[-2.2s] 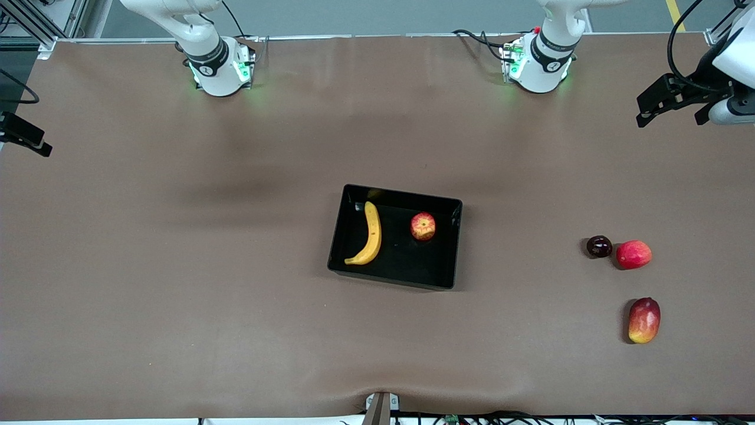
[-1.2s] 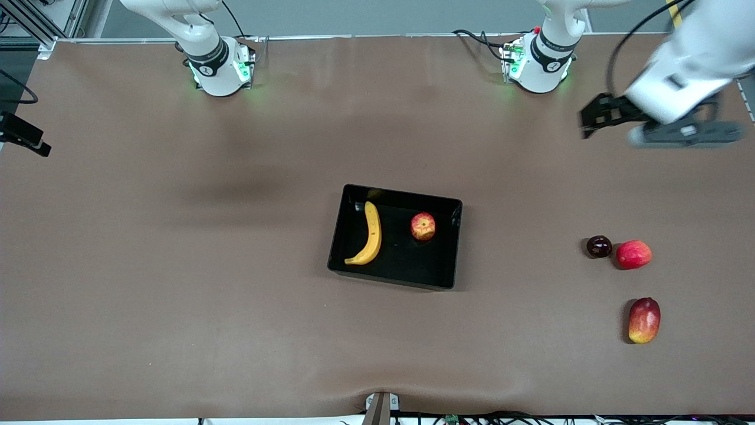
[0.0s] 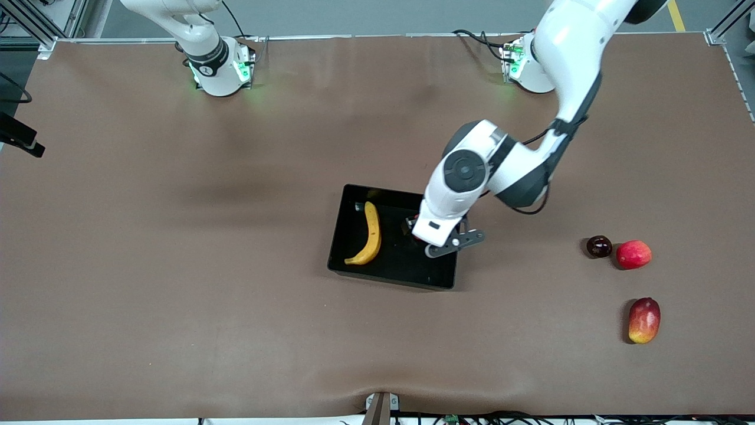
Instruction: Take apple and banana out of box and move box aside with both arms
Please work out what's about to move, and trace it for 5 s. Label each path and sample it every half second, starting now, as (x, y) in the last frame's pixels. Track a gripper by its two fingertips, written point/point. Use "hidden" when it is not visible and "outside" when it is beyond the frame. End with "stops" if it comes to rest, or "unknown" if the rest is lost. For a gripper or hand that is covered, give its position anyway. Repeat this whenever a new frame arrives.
red-yellow apple: hidden hidden hidden hidden (497, 243) (557, 254) (578, 268) stops
robot's left gripper: (413, 231)/(445, 221) (406, 228)/(436, 217) (409, 231)/(434, 223) (409, 239)/(431, 231) (485, 242)/(512, 236) (572, 256)/(600, 254) (571, 268)/(595, 268) (565, 271)/(589, 271) (573, 271)/(609, 271) (515, 247)/(554, 244) (400, 223)/(436, 222)

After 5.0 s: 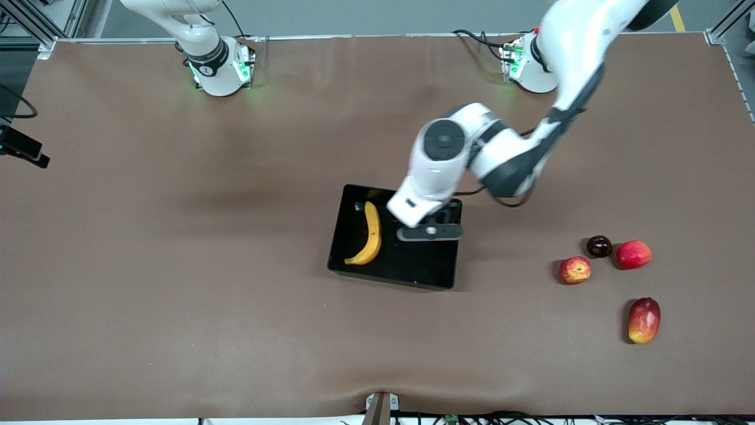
yellow banana: (369, 236) (369, 236) (369, 236) (371, 237) (372, 241) (435, 263) (508, 287) (587, 300) (605, 309) stops
robot's left gripper: (400, 223)/(436, 222) (360, 231)/(393, 232) (362, 238)/(392, 238) (368, 239)/(385, 239) (369, 244)/(381, 244) (406, 263)/(420, 261) (505, 288)/(519, 287) (587, 304)/(602, 304) (599, 316)/(613, 317) (602, 313)/(615, 315) (599, 318)/(636, 324)
robot's right gripper: outside/(46, 164) outside/(48, 166) (6, 169)/(54, 174) (28, 192)/(69, 198) (71, 215)/(108, 219) (146, 225)/(181, 229) (210, 233)/(246, 233) (286, 233)/(319, 235) (321, 227)/(351, 229) (336, 228)/(341, 228) (330, 230)/(332, 231)

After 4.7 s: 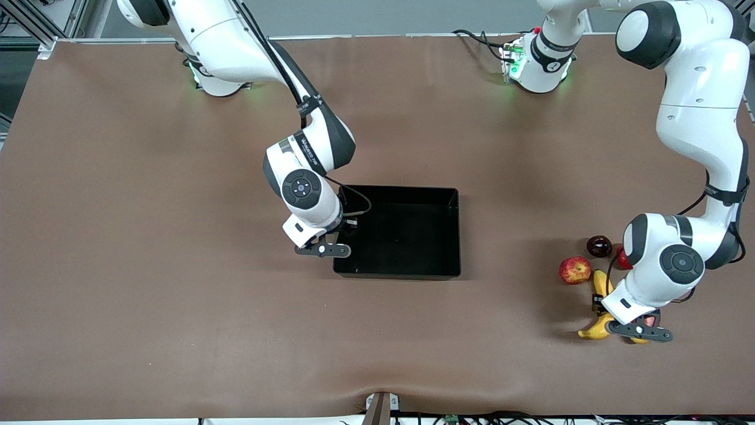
black rectangular box: (396, 231) (372, 240) (297, 242) (220, 241) (174, 238) (171, 234) stops
robot's left gripper: (600, 314)/(621, 317) (609, 311)/(651, 317) (630, 266)/(678, 268) (652, 209)/(707, 208) (661, 176)/(720, 174) (647, 152)/(702, 151) (644, 149)/(698, 148) (652, 155)/(705, 153) (653, 157)/(707, 155) (648, 157)/(702, 156) (640, 157)/(693, 156)
robot's right gripper: (337, 230)/(339, 230) (310, 234)/(312, 234) (235, 236)/(237, 236) (143, 244)/(145, 244) (104, 236)/(105, 236) (113, 229)/(115, 229) (116, 227)/(118, 227) (93, 238)/(113, 236) (36, 259)/(75, 249) (53, 231)/(94, 231) (35, 172)/(82, 175)

